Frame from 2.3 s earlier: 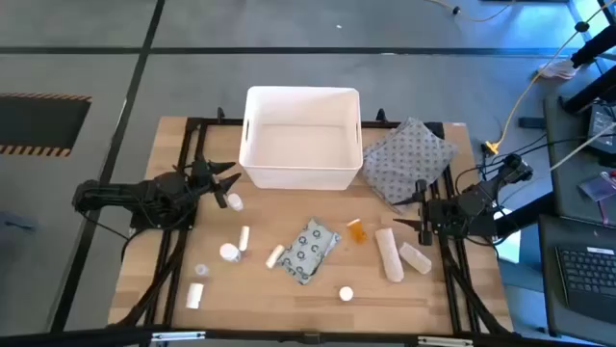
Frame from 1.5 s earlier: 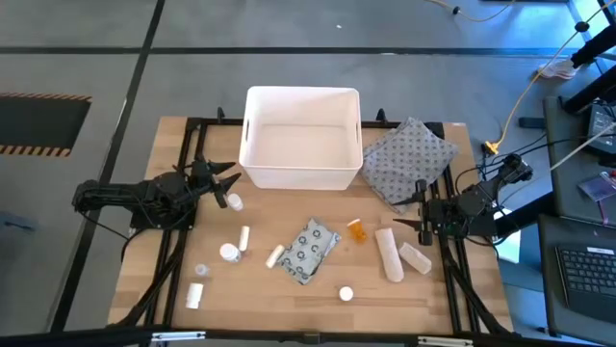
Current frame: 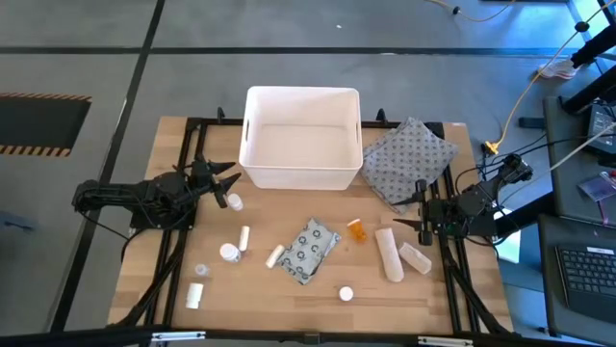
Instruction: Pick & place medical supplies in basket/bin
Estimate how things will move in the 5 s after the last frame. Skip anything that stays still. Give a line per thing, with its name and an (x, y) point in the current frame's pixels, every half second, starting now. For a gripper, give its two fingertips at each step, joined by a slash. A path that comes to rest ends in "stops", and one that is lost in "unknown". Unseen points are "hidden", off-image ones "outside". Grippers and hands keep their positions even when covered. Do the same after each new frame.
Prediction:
robot's left gripper: (236, 164)/(242, 174) (236, 164)/(242, 174) (236, 164)/(242, 174) (236, 164)/(242, 174) (236, 164)/(242, 174) (237, 165)/(242, 175) (237, 165)/(245, 182) (240, 169)/(245, 185) (232, 171)/(241, 186) (229, 190)/(240, 205) (226, 191)/(237, 206)

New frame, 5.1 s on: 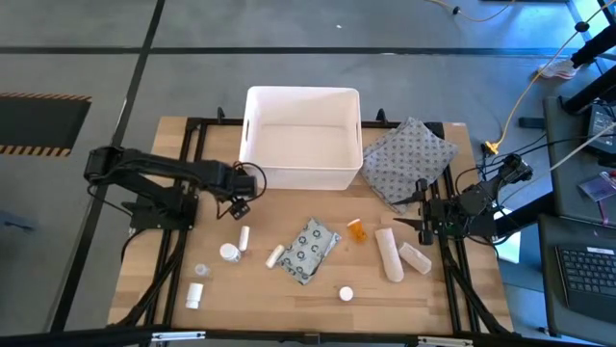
small white pill bottle: hidden hidden hidden hidden (256, 181) (281, 135) (296, 129) hidden hidden (282, 142) (282, 142)
robot's left gripper: (225, 190)/(237, 204) (231, 192)/(240, 204) (232, 196)/(238, 205) (232, 204)/(236, 212) (250, 169)/(252, 179) (277, 122)/(281, 133) (289, 127)/(291, 136) (282, 129)/(286, 137) (279, 129)/(283, 137) (278, 122)/(282, 132) (283, 101)/(287, 114)

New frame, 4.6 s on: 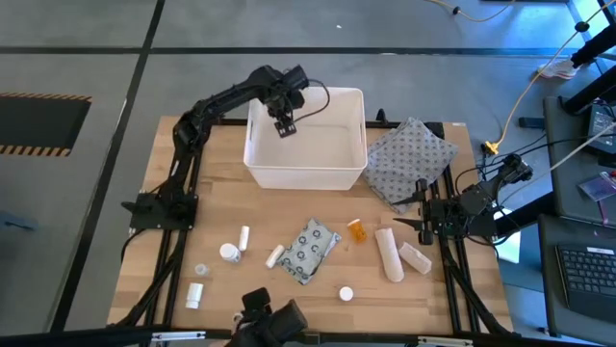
robot's left gripper: (280, 116)/(284, 126) (276, 106)/(280, 119) (259, 163)/(258, 179) (251, 221)/(252, 235) (248, 238)/(248, 252) (246, 236)/(247, 255) (246, 238)/(248, 260) (244, 239)/(248, 261) (230, 238)/(239, 258) (225, 239)/(236, 258) (216, 239)/(229, 256)

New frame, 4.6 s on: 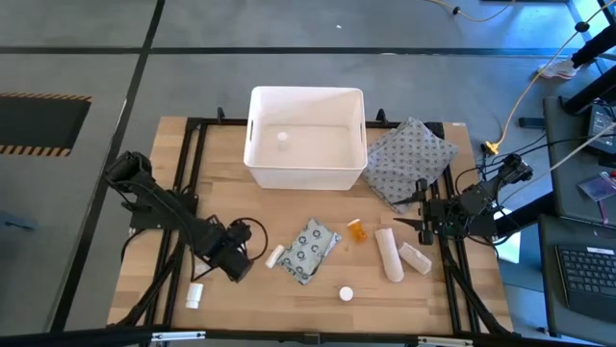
wide white labelled pill bottle: hidden hidden hidden hidden (275, 213) (295, 138) (295, 130) hidden hidden hidden (281, 151)
robot's left gripper: (225, 240)/(236, 258) (216, 239)/(229, 256) (219, 245)/(229, 260) (229, 247)/(234, 258) (277, 194)/(281, 209) (283, 123)/(290, 136) (286, 125)/(291, 136) (284, 139)/(287, 149) (280, 143)/(284, 153) (280, 141)/(284, 153) (284, 125)/(288, 138)

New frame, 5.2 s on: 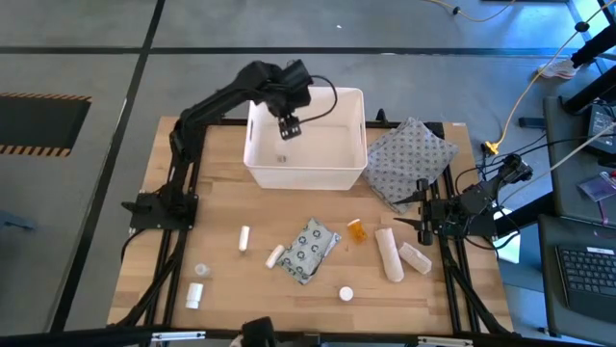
small clear vial: (202, 271) (202, 271) (202, 271) hidden hidden hidden hidden hidden hidden hidden (294, 141)
robot's left gripper: (288, 111)/(292, 125) (265, 125)/(269, 142) (263, 188)/(259, 208) (226, 233)/(230, 250) (199, 256)/(213, 266) (196, 264)/(210, 271) (195, 265)/(208, 272) (198, 265)/(206, 270) (235, 246)/(240, 253) (268, 167)/(271, 177) (290, 134)/(293, 142)

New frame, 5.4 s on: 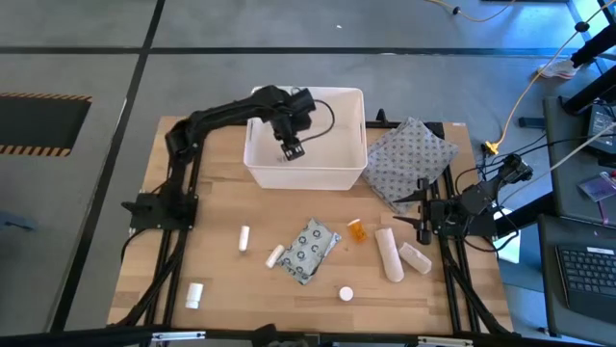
robot's left gripper: (289, 142)/(292, 149) (289, 151)/(291, 158) (288, 152)/(290, 160) (289, 147)/(291, 157) (307, 111)/(310, 122) (286, 132)/(287, 144) (258, 153)/(259, 165) (245, 167)/(246, 178) (243, 172)/(244, 183) stops
robot's right gripper: (392, 217)/(392, 203) (392, 217)/(392, 203) (392, 217)/(392, 203) (392, 217)/(392, 203) (394, 215)/(393, 201) (395, 211)/(394, 201) (371, 212)/(376, 203) (355, 222)/(361, 212) (352, 215)/(360, 207) (350, 222)/(357, 214) (348, 222)/(355, 213)

